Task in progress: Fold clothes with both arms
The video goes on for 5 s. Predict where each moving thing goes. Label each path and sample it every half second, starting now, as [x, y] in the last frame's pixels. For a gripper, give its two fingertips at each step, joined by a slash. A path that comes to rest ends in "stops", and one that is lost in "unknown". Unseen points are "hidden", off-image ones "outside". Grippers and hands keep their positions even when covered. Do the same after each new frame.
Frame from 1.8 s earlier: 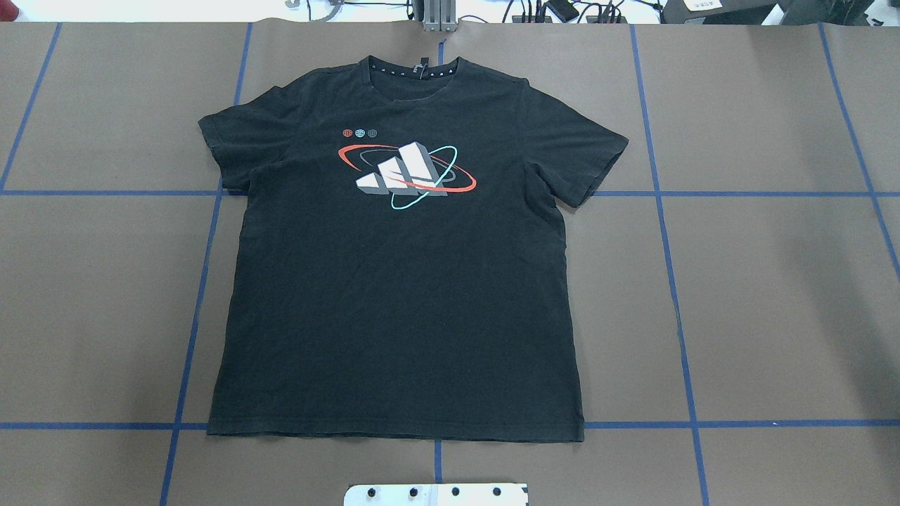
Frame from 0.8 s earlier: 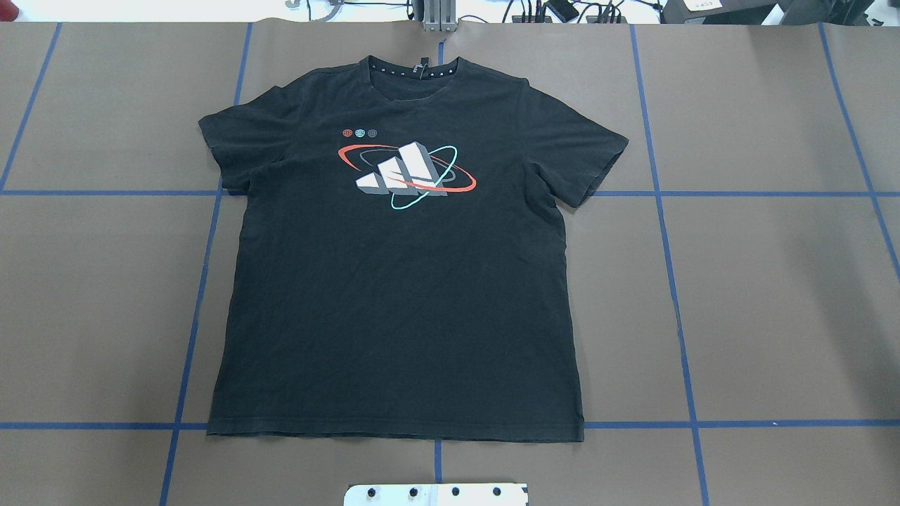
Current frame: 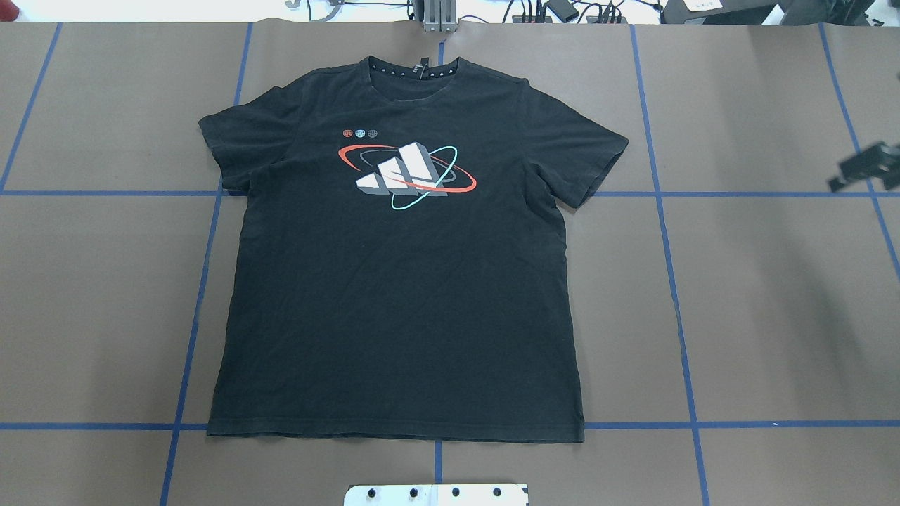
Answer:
robot's right gripper: [838, 192]/[887, 189] [703, 142]/[752, 152] [629, 122]/[669, 136] [614, 123]/[652, 137] [608, 122]/[642, 135] [603, 132]/[634, 142] [605, 139]/[635, 147] [608, 140]/[635, 148] [609, 138]/[635, 145] stops

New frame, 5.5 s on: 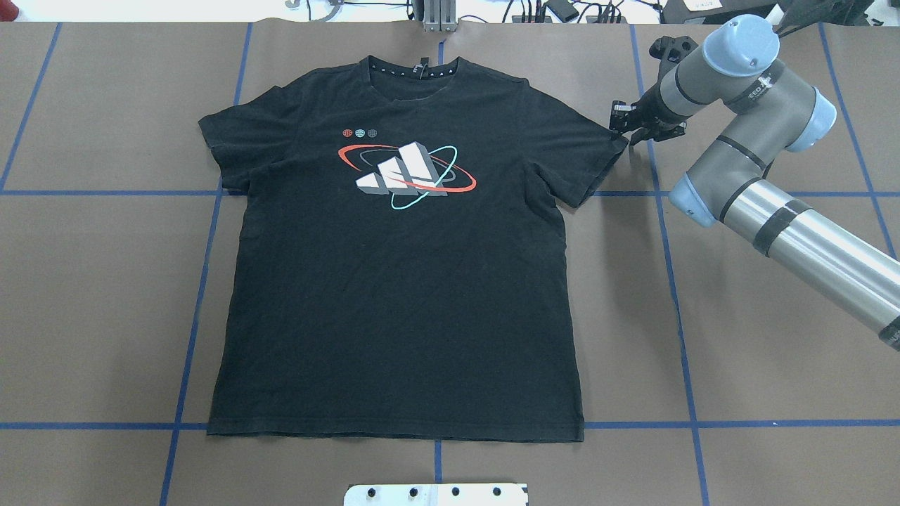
robot's left gripper: outside outside outside outside outside outside outside outside outside outside [54, 72]/[98, 82]
robot's right gripper: [613, 137]/[630, 142] [612, 138]/[633, 143] [614, 139]/[628, 142] [616, 136]/[617, 137] [592, 126]/[592, 126] [524, 116]/[525, 116] [493, 117]/[493, 117] [479, 124]/[480, 124] [468, 124]/[484, 129] [439, 108]/[486, 125] [486, 149]/[535, 167]

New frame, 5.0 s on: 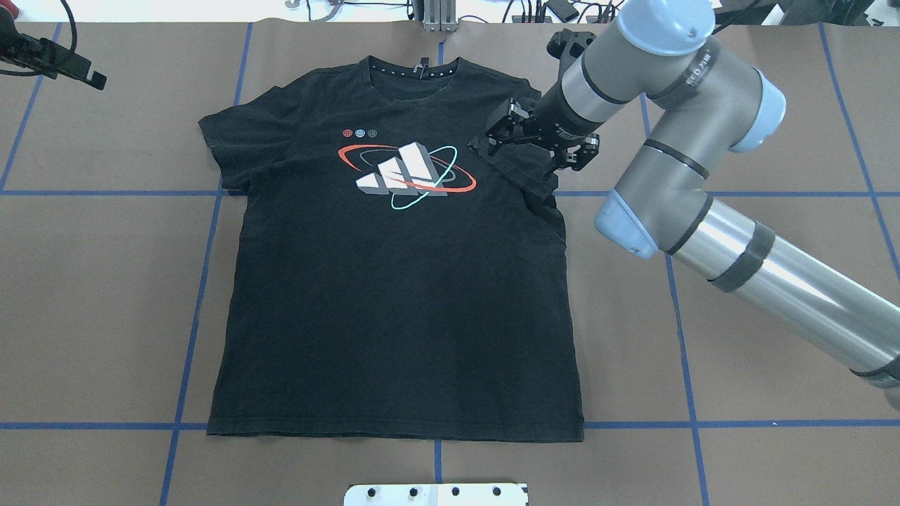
robot's left gripper: [56, 75]/[99, 85] [97, 120]/[135, 132] [125, 131]/[162, 142] [142, 125]/[178, 134] [154, 126]/[189, 130] [160, 114]/[193, 116] [185, 116]/[210, 116] [194, 124]/[214, 125] [202, 125]/[215, 126] [211, 122]/[211, 122] [266, 133]/[266, 133]
robot's right gripper: [490, 151]/[539, 170] [537, 176]/[587, 194] [570, 185]/[619, 204] [591, 191]/[640, 210] [604, 193]/[652, 213] [607, 191]/[656, 212] [617, 196]/[665, 216] [620, 198]/[669, 218] [624, 200]/[673, 221] stops

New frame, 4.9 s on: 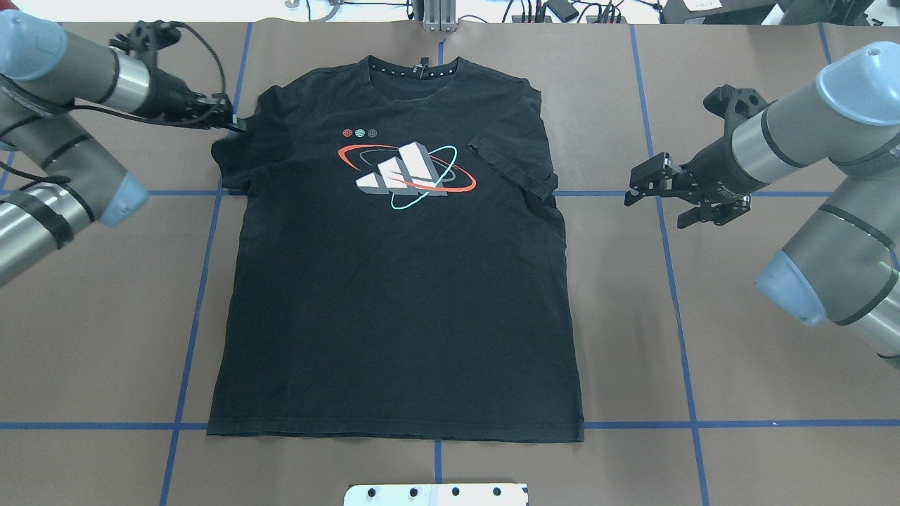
robot's left gripper: [246, 129]/[246, 129] [323, 125]/[323, 125] [324, 118]/[324, 118] [331, 105]/[332, 105] [327, 101]/[337, 97] [301, 122]/[337, 108] [254, 161]/[288, 147] [248, 169]/[282, 155] stops
robot's right gripper: [627, 202]/[676, 223] [631, 205]/[679, 225] [632, 206]/[680, 226] [632, 206]/[680, 226] [630, 206]/[679, 226] [613, 209]/[662, 234] [566, 293]/[615, 328] [550, 392]/[601, 429] [552, 415]/[599, 447] [560, 410]/[597, 436] [570, 416]/[587, 428]

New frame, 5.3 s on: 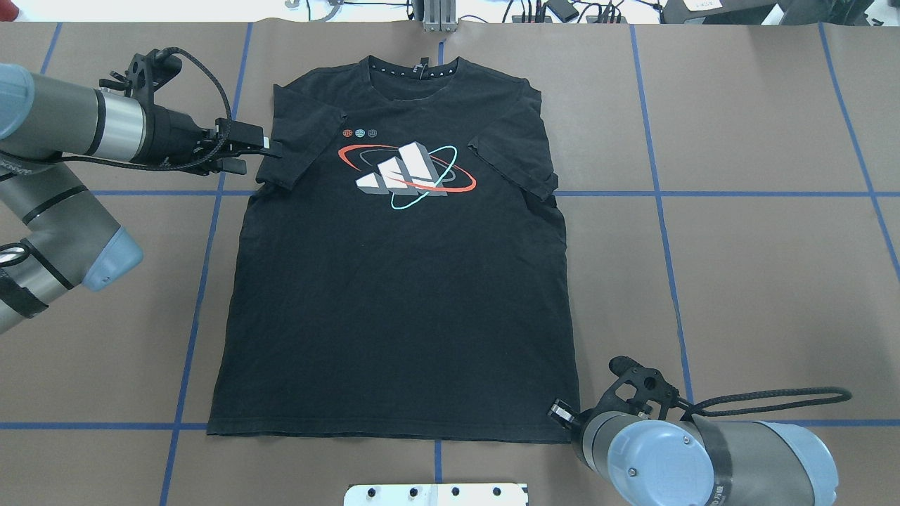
robot's left gripper: [248, 168]/[281, 153] [222, 168]/[254, 146] [199, 178]/[230, 156] [198, 178]/[229, 155] [197, 178]/[229, 155] [197, 178]/[229, 156] [197, 179]/[229, 156] [197, 179]/[229, 156] [196, 196]/[231, 170] [201, 257]/[245, 230] [216, 316]/[264, 290]
robot's right gripper: [576, 426]/[577, 426] [581, 428]/[582, 429] [574, 431]/[599, 447] [560, 437]/[613, 469] [563, 417]/[614, 446] [567, 424]/[603, 444] [566, 427]/[597, 443] [579, 434]/[581, 435] [577, 428]/[579, 428] [578, 440]/[580, 441] [588, 442]/[589, 443]

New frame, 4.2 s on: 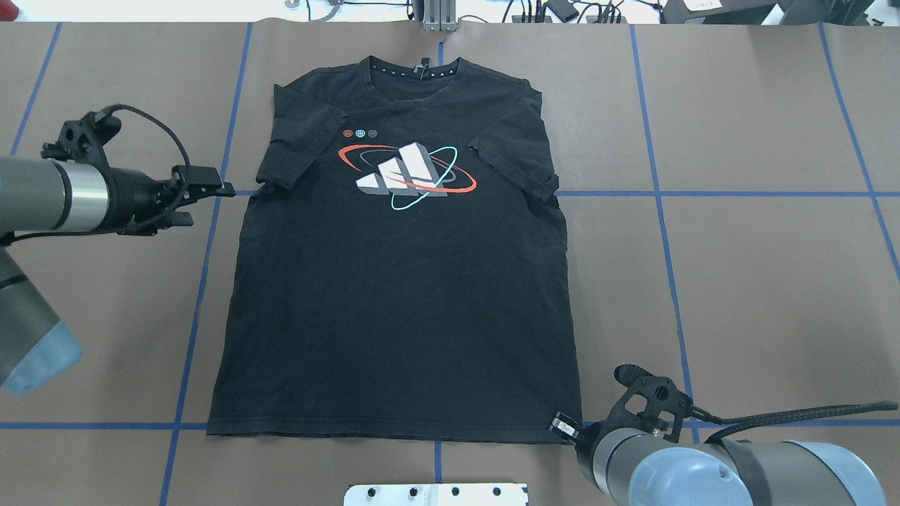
black printed t-shirt: [401, 256] [403, 260] [406, 262] [406, 263] [406, 263] [407, 263] [407, 264] [408, 264] [408, 264] [408, 264] [412, 272]
robot's left gripper: [194, 219]/[233, 193] [211, 282]/[257, 254] [211, 335]/[261, 310] [197, 377]/[246, 352] [194, 418]/[242, 391] [190, 441]/[233, 411] [194, 450]/[235, 420] [197, 449]/[232, 423] [205, 443]/[226, 427] [215, 435]/[217, 433] [219, 434]/[220, 434]
robot's right gripper: [576, 434]/[578, 435] [583, 441]/[584, 442] [590, 443]/[591, 444] [591, 444]/[592, 445] [591, 445]/[592, 446] [590, 446]/[592, 447] stops

